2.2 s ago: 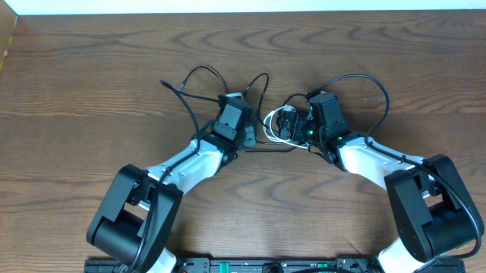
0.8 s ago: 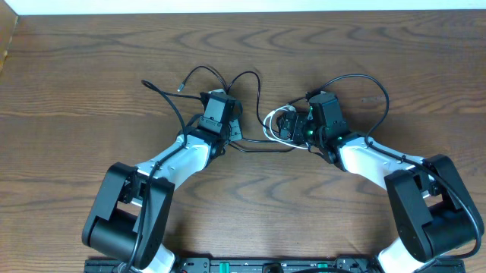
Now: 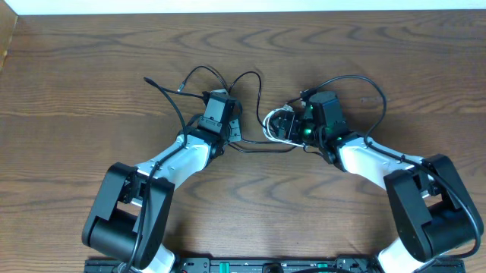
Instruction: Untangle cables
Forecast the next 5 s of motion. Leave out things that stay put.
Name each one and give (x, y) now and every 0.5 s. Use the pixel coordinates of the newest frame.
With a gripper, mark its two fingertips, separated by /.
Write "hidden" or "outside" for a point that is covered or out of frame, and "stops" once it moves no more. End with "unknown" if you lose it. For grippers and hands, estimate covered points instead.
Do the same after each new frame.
black cable: (254, 120) (254, 121) (254, 123) (254, 123) (256, 123) (257, 124) (257, 124) (257, 124) (258, 124) (258, 127) (260, 130)
white cable: (279, 127) (279, 128) (280, 130) (280, 130) (280, 131) (278, 133) (276, 134) (274, 136) (276, 138) (277, 140) (279, 143)
robot's left gripper: (227, 125)/(228, 124) (228, 134)/(230, 133) (236, 137)/(238, 137) (236, 135)/(237, 135) (226, 140)/(228, 139) (225, 139)/(226, 139) (225, 139)/(227, 139) (225, 139)/(226, 139) (225, 141)/(226, 141) (228, 150)/(229, 150) (235, 151)/(236, 151)
robot's right gripper: (271, 121)/(289, 126) (284, 125)/(286, 126) (281, 125)/(290, 128) (277, 126)/(290, 128) (273, 127)/(287, 125) (267, 151)/(277, 149) (266, 160)/(271, 158) (262, 144)/(265, 137) (282, 95)/(282, 90) (280, 117)/(288, 117) (278, 161)/(291, 153)

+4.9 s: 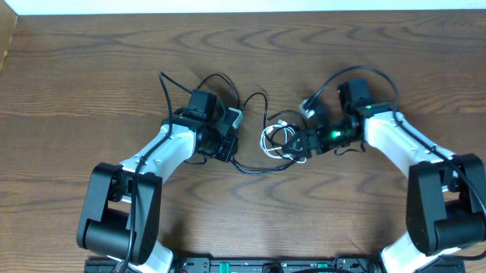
black cable: (260, 130) (260, 130) (260, 131) (260, 131) (260, 131) (262, 132) (263, 132) (264, 132) (264, 133) (268, 131) (272, 132)
white cable: (279, 142) (276, 149) (276, 154) (276, 155) (276, 157) (286, 134) (297, 111) (320, 92) (364, 95) (414, 95) (433, 89)
robot's right gripper: (282, 152)/(295, 147) (279, 172)/(279, 172) (273, 175)/(273, 175) (271, 181)/(271, 181) (263, 169)/(263, 169) (277, 124)/(277, 124) (294, 79)/(294, 79) (326, 45)/(326, 45) (397, 47)/(397, 47) outside outside

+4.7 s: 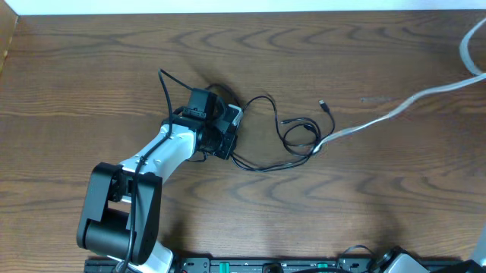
black cable: (270, 130) (273, 133) (277, 136) stops
white cable: (433, 89) (433, 89) (437, 95) (409, 91) (357, 77) (367, 77) (374, 101) (370, 121) (368, 139) (367, 146) (367, 146)
robot's right gripper: outside outside outside (463, 37)/(463, 37) (363, 35)/(363, 35) (414, 6)/(414, 6) (404, 51)/(404, 51) (405, 88)/(414, 95) (373, 103)/(402, 120) (381, 99)/(418, 114) (342, 104)/(353, 109)

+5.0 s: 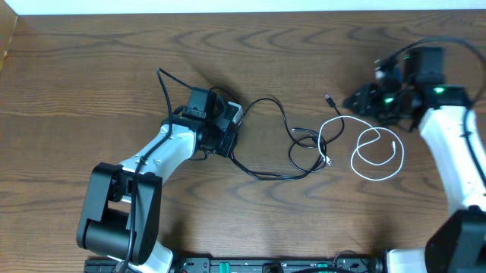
white cable: (367, 146) (367, 146) (366, 146) (357, 148) (362, 142) (371, 135) (376, 138) (374, 133) (374, 132) (373, 125) (399, 108)
robot's right gripper: (342, 104)/(353, 109) (310, 130)/(321, 132) (314, 134)/(314, 134) (302, 128)/(302, 128) (319, 121)/(319, 121) (393, 100)/(393, 100) (391, 100)/(400, 122) (391, 124)/(418, 148) (376, 139)/(400, 157) (383, 145)/(383, 145) (425, 97)/(425, 97)

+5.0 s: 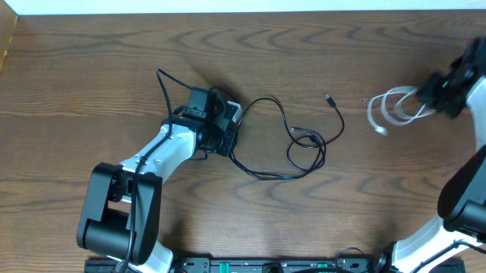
black cable: (277, 139) (277, 139) (277, 139) (277, 139) (277, 139) (274, 143) (269, 146) (266, 148) (265, 150) (264, 148) (263, 146)
white cable: (399, 108) (420, 105) (423, 106) stops
robot's left gripper: (234, 142)/(235, 143) (234, 142)/(235, 143) (234, 142)/(235, 143) (234, 142)/(235, 143) (234, 142)/(235, 143) (234, 141)/(235, 142) (234, 141)/(236, 141) (235, 138)/(236, 139) (235, 138)/(236, 138) (233, 118)/(234, 118) (219, 127)/(221, 127)
robot's right gripper: (425, 97)/(425, 97) (422, 93)/(448, 110) (397, 94)/(423, 119) (353, 97)/(381, 117) (308, 112)/(332, 122) (283, 136)/(309, 144) (270, 146)/(297, 152) (265, 148)/(293, 154) (279, 156)/(281, 156) (274, 153)/(276, 153) (271, 142)/(281, 144)

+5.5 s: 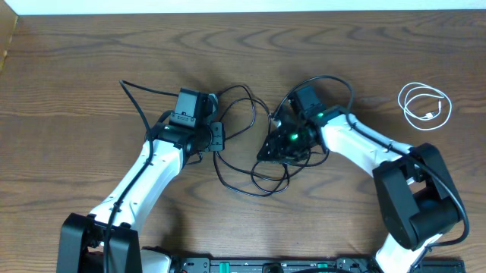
robot's left gripper: (214, 135)/(221, 135) (213, 136)/(221, 136) (215, 136)/(222, 136) (220, 146)/(227, 145) (225, 150)/(237, 150) (254, 149)/(269, 153) (252, 154)/(266, 159) (253, 154)/(266, 158) (253, 154)/(264, 157) (253, 152)/(260, 154) (254, 152)/(257, 152)
robot's right gripper: (258, 158)/(268, 159) (255, 158)/(268, 161) (263, 145)/(266, 146) (254, 130)/(254, 130) (267, 133)/(278, 134) (294, 141)/(316, 144) (302, 143)/(324, 146) stops

